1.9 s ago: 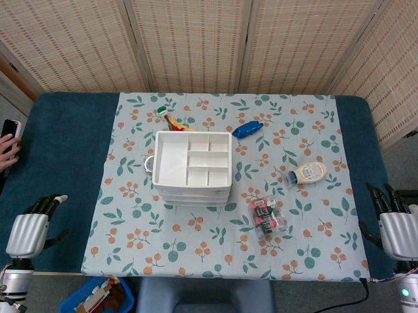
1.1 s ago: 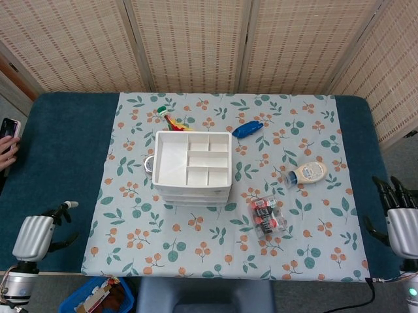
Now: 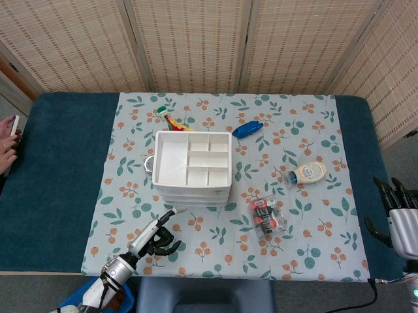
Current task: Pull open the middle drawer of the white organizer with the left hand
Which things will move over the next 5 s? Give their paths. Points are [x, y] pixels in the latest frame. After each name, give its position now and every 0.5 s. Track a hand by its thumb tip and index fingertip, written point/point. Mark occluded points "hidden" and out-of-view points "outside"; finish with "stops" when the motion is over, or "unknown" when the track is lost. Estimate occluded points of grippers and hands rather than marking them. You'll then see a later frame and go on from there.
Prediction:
smartphone: [12, 130] [10, 142] [9, 149] hidden hidden hidden hidden hidden hidden hidden hidden
left robot hand: [180, 242]/[185, 209] [191, 230]/[193, 201] [196, 223]/[197, 196] [199, 218]/[201, 195] [201, 215]/[204, 195] [201, 214]/[205, 196] [199, 217]/[204, 200] [194, 224]/[199, 207] [180, 226]/[185, 204] [172, 220]/[179, 196] [174, 216]/[182, 193]
right robot hand: [366, 219]/[374, 178] [366, 222]/[374, 183] [367, 224]/[377, 186] [370, 226]/[380, 186] [371, 226]/[382, 187] [371, 226]/[382, 187] [370, 227]/[382, 188] [371, 226]/[382, 187] [373, 223]/[384, 184] [374, 221]/[386, 182] [376, 222]/[389, 183]
human hand: [14, 117]/[17, 136] [5, 128]/[18, 152] [3, 158]/[19, 160] outside outside outside outside outside outside outside outside

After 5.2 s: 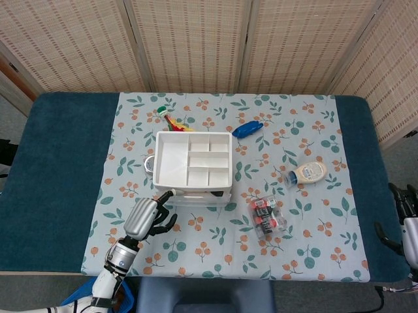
clear plastic drawer: [194, 180] [194, 181] [194, 185] [193, 191] [192, 196] [192, 200] stops
white mahjong tile: [173, 189] [173, 190] [173, 194] [172, 201] [171, 206] [170, 209] [169, 209] [169, 209] [169, 209] hidden hidden
makeup brush: [206, 192] [206, 193] [205, 197] [204, 205] [203, 211] [202, 215] stops
left robot hand: [176, 215]/[183, 193] [179, 214]/[186, 194] [180, 217]/[186, 199] [179, 223]/[186, 208] [178, 228]/[185, 214] [178, 232]/[186, 215] [172, 231]/[181, 212] [162, 228]/[172, 210] [169, 207]/[178, 198] [194, 208]/[195, 206] [203, 214]/[204, 209]
right robot hand: [377, 223]/[390, 184] [379, 224]/[393, 185] [380, 224]/[394, 186] [378, 225]/[392, 186] [378, 225]/[391, 187] [377, 226]/[391, 187] [379, 224]/[393, 185] [381, 220]/[395, 181] [383, 213]/[395, 171] [381, 214]/[393, 173] [381, 216]/[394, 175]

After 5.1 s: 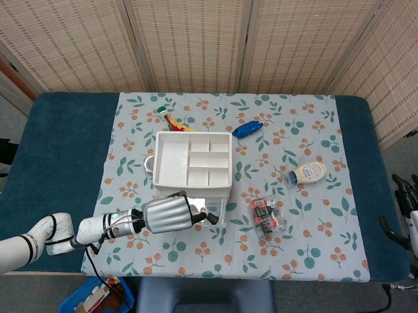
left robot hand: [205, 215]/[206, 210] [201, 212]/[201, 207] [196, 211]/[195, 206] [194, 212]/[192, 207] [193, 211]/[191, 206] [192, 209]/[190, 205] [195, 211]/[191, 206] [194, 213]/[188, 207] [191, 214]/[183, 208] [187, 214]/[177, 208] [185, 213]/[174, 207]
right robot hand: [381, 216]/[394, 175] [381, 216]/[393, 175] [381, 216]/[394, 176] [382, 217]/[395, 176] [383, 216]/[396, 176] [385, 217]/[398, 176] [386, 218]/[400, 177] [388, 218]/[403, 178] [390, 218]/[405, 178] [391, 217]/[407, 177] [392, 217]/[408, 177]

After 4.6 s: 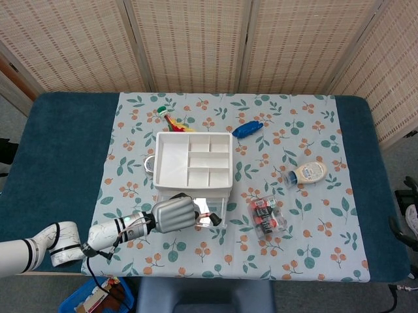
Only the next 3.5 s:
white mahjong tile: hidden hidden hidden hidden hidden [129, 227] hidden [138, 239]
left robot hand: [186, 214]/[176, 208] [184, 213]/[174, 207] [191, 209]/[179, 207] [185, 204]/[173, 204] [158, 203]/[146, 207] [139, 216]/[128, 222] [142, 224]/[131, 230] [141, 220]/[129, 223]
right robot hand: [391, 217]/[407, 177] [393, 217]/[409, 177] [393, 217]/[409, 177] [391, 217]/[408, 176] [386, 215]/[401, 174] [380, 212]/[394, 172] stops

